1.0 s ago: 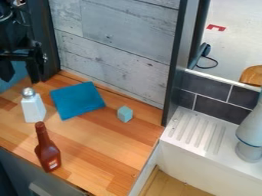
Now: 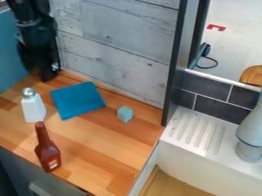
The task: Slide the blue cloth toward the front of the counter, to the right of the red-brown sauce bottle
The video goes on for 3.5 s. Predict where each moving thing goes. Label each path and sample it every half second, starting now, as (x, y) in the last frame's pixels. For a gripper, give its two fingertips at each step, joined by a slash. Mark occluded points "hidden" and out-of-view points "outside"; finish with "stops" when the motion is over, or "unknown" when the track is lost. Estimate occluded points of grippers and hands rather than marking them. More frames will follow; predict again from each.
blue cloth: (77, 100) (77, 100) (77, 100) (78, 99) (79, 105) (87, 117) (95, 129) (103, 141)
black robot gripper: (29, 72)/(46, 81) (60, 78)/(76, 88) (71, 89)/(86, 100) (73, 95)/(86, 105) (74, 102)/(88, 113) (83, 113)/(96, 126) (91, 124)/(105, 139) (99, 135)/(114, 152)

